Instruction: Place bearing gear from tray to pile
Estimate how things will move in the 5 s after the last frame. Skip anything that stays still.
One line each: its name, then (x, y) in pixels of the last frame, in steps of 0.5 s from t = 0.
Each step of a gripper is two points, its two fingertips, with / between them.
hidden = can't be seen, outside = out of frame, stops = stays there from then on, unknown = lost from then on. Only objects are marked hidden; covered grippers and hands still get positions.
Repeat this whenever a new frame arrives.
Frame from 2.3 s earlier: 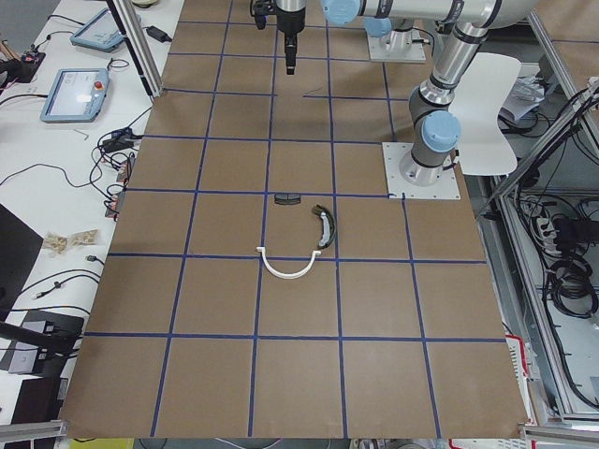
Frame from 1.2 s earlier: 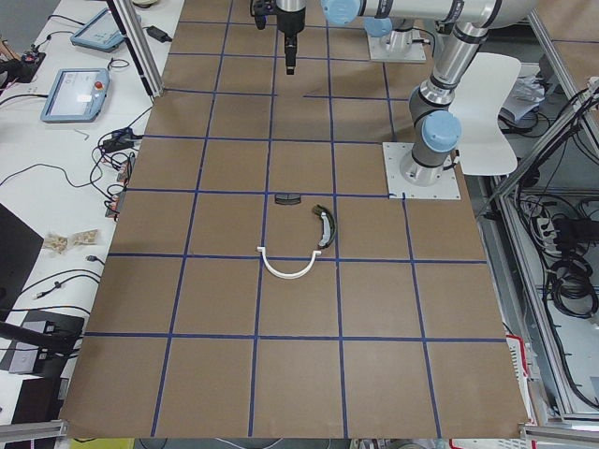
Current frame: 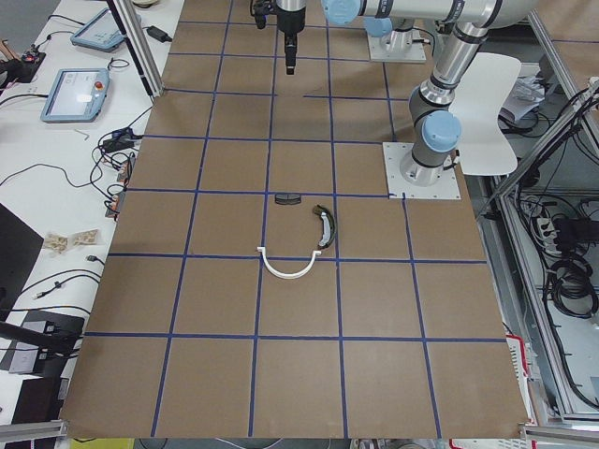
robot's left gripper: (290, 75)/(290, 56) (290, 75)/(290, 56) (290, 74)/(290, 56) (290, 75)/(290, 56) (289, 75)/(289, 57) (290, 75)/(290, 56) (290, 85)/(290, 66) (292, 124)/(291, 106) (298, 127)/(297, 110) (296, 122)/(295, 107) (293, 123)/(293, 110)
robot's right gripper: outside outside outside (266, 35)/(266, 34) (284, 80)/(284, 78) (293, 100)/(294, 98) (294, 102)/(295, 98) (278, 82)/(281, 72) (272, 38)/(272, 27) (276, 10)/(270, 1) outside

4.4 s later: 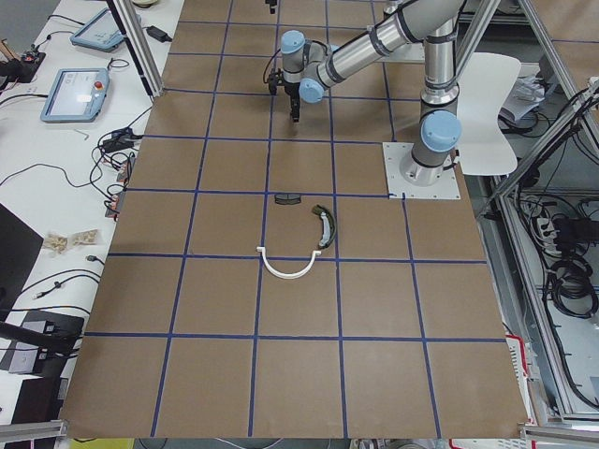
small black bearing gear: (292, 113) (292, 113) (292, 113) (281, 124) (267, 137) (267, 182) (273, 205) (277, 219) (280, 218) stops
robot's left gripper: (296, 122)/(296, 107) (293, 123)/(293, 108) (292, 120)/(292, 115) (280, 116)/(280, 111) (269, 139)/(269, 133) (270, 184)/(271, 178) (272, 211)/(273, 204) (279, 220)/(280, 211) (273, 209)/(276, 188) (273, 138)/(271, 119) (273, 75)/(271, 57)
robot's right gripper: (274, 14)/(270, 5) outside outside outside outside outside outside outside outside outside outside

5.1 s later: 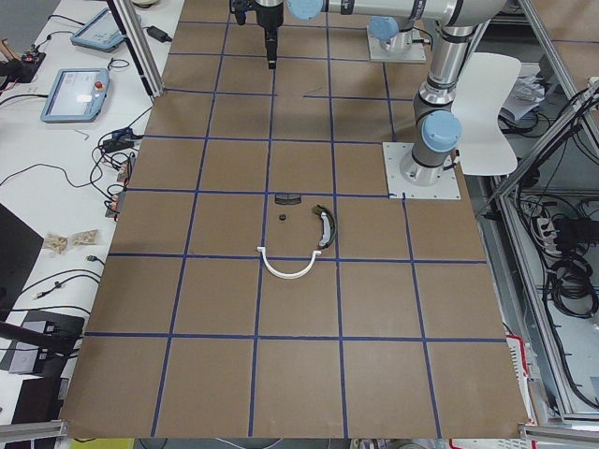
small black bearing gear: hidden hidden hidden hidden (296, 91) (297, 108) stops
robot's left gripper: (272, 69)/(271, 52) (273, 64)/(272, 46) (274, 67)/(276, 49) (278, 68)/(280, 50) (278, 74)/(280, 56) (280, 102)/(282, 84) (284, 131)/(285, 114) (289, 120)/(288, 105) (299, 108)/(298, 94) (299, 111)/(299, 97) (298, 113)/(299, 101)
robot's right gripper: outside (279, 15)/(275, 16) (280, 44)/(275, 43) (290, 74)/(285, 73) (302, 95)/(297, 93) (303, 100)/(295, 96) (292, 79)/(280, 71) (281, 27)/(276, 19) outside outside outside

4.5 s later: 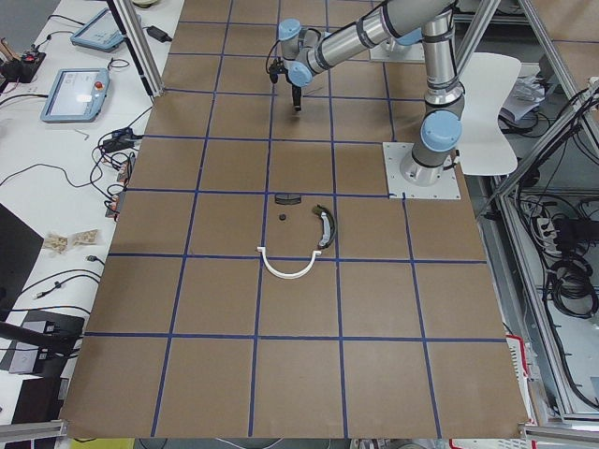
small black bearing gear: (297, 108) (297, 108) (296, 110) (288, 147) (280, 184) (274, 211) (275, 217) (275, 223) stops
robot's left gripper: (299, 111)/(299, 97) (298, 113)/(298, 102) (297, 110)/(297, 106) (285, 121)/(285, 117) (272, 176)/(272, 171) (274, 219)/(275, 213) (276, 224)/(277, 217) (274, 225)/(276, 205) (269, 183)/(271, 163) (269, 103)/(272, 85) (277, 71)/(281, 53)

